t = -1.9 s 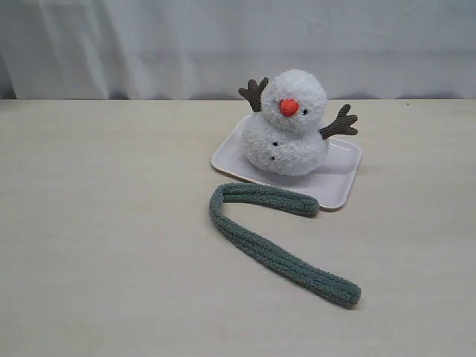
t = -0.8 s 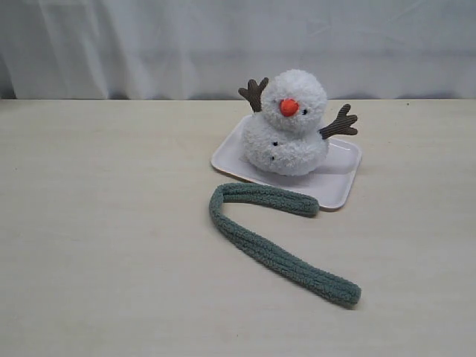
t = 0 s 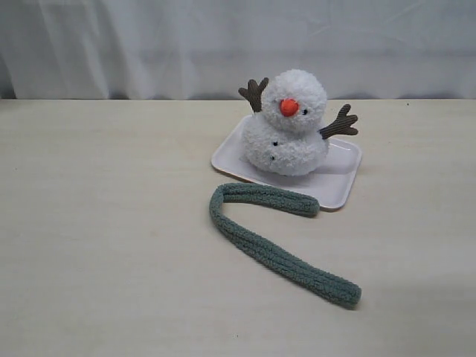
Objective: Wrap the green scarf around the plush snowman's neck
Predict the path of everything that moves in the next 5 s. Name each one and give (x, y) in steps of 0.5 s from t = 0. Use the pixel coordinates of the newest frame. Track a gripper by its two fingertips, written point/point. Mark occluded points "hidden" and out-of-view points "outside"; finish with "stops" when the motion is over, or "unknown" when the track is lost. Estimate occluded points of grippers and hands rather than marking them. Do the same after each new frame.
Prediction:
green scarf: (275, 238) (275, 238) (275, 238) (275, 238) (275, 238) (273, 238) (247, 185) (247, 136) (263, 91) (274, 96) (284, 101)
robot's right gripper: outside (380, 202)/(403, 195) (259, 229)/(288, 210) (222, 222)/(250, 205) (230, 237)/(242, 228) (226, 231)/(228, 229) (211, 172)/(213, 169) (261, 89)/(263, 86) (267, 51)/(269, 48) (301, 47)/(304, 45) (311, 63)/(313, 61)

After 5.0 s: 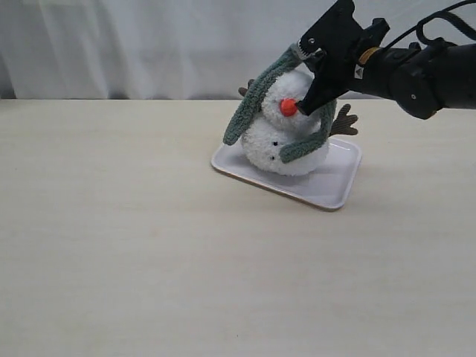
green scarf: (284, 101) (286, 107) (287, 111) (287, 110) (287, 110) (287, 110) (287, 110) (287, 110) (282, 113) (263, 124) (256, 136)
white plush snowman: (289, 125) (289, 126) (289, 126) (289, 126) (289, 126) (289, 126) (289, 126) (289, 126) (283, 128) (265, 139) (259, 151)
white rectangular tray: (287, 163) (287, 163) (287, 163) (287, 163) (287, 163) (287, 163) (287, 163) (287, 163) (282, 166) (265, 179) (259, 193)
robot's right gripper: (311, 63)/(313, 61) (310, 73)/(328, 57) (317, 80)/(354, 61) (303, 108)/(336, 91) (296, 185)/(320, 162) (278, 218)/(291, 192) (279, 206)/(288, 185) (281, 201)/(286, 186) (282, 198)/(283, 195) (269, 214)/(270, 211) (262, 234)/(262, 231)

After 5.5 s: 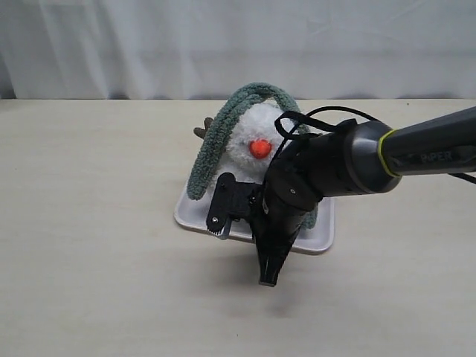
green scarf: (253, 149) (253, 157) (253, 159) (253, 158) (253, 158) (253, 158) (253, 158) (253, 158) (253, 158) (253, 160) (254, 165)
white plush snowman: (256, 163) (254, 172) (254, 174) stops
robot's right gripper: (266, 244)/(266, 241) (271, 261)/(271, 258) (267, 273)/(271, 254) (253, 218)/(263, 198) (336, 141)/(367, 121) (334, 115)/(360, 106) (291, 100)/(312, 91) (260, 90)/(278, 78) (241, 90)/(255, 78) (213, 123)/(227, 97) (222, 161)/(219, 129)

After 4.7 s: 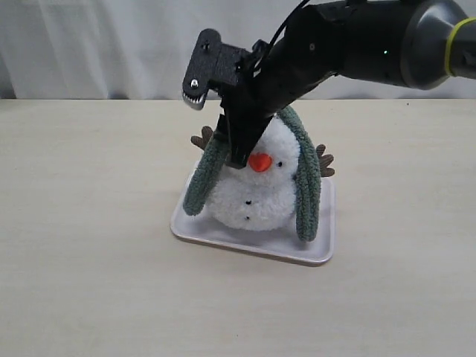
green scarf: (253, 161) (254, 168) (256, 176) (254, 166) (254, 164) stops
robot's right gripper: (219, 138)/(227, 109) (223, 171)/(220, 140) (223, 182)/(222, 152) (226, 146)/(231, 113) (266, 99)/(268, 96) (295, 103)/(297, 101) (289, 127)/(292, 126) (280, 124)/(282, 122) (287, 143)/(289, 142) (287, 135)/(289, 133) (261, 109)/(263, 108)

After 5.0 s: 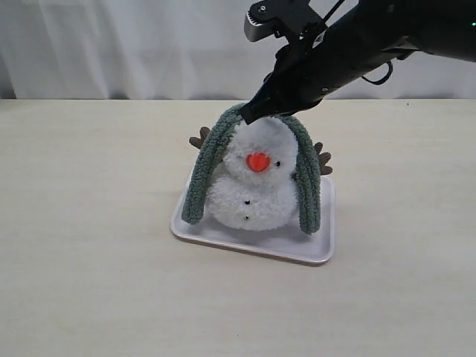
green scarf: (251, 163) (251, 160) (254, 160) (252, 166) (252, 162) (252, 162) (254, 164) (254, 169) stops
robot's right gripper: (261, 109)/(263, 108) (258, 114)/(261, 113) (275, 122)/(278, 121) (263, 129)/(272, 124) (258, 101)/(276, 89) (259, 118)/(276, 106) (264, 114)/(267, 112) (264, 110)/(266, 109) (266, 134)/(269, 132) (266, 109)/(284, 98) (319, 139)/(340, 128)

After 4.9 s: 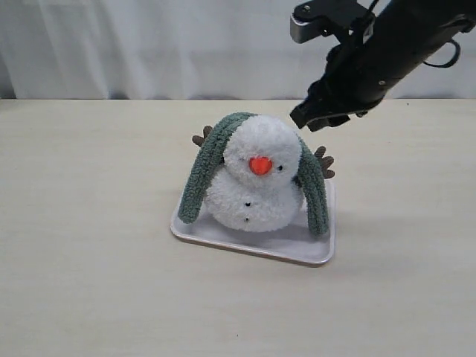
green scarf: (254, 170) (254, 170) (253, 171) (251, 173) (249, 175) (250, 176) (251, 176) (251, 176) (251, 177) (254, 185) (254, 190)
white plush snowman: (256, 176) (256, 176) (256, 176) (255, 176) (255, 176) (255, 176) (255, 176) (255, 176) (255, 176) (259, 182) (257, 187)
robot's right gripper: (308, 124)/(328, 112) (312, 201)/(330, 190) (308, 215)/(332, 202) (294, 228)/(297, 227) (289, 240)/(302, 233) (294, 212)/(320, 199) (255, 213)/(279, 196) (208, 98)/(211, 96) (220, 106)/(222, 104) (232, 139)/(234, 137) (224, 151)/(226, 149)

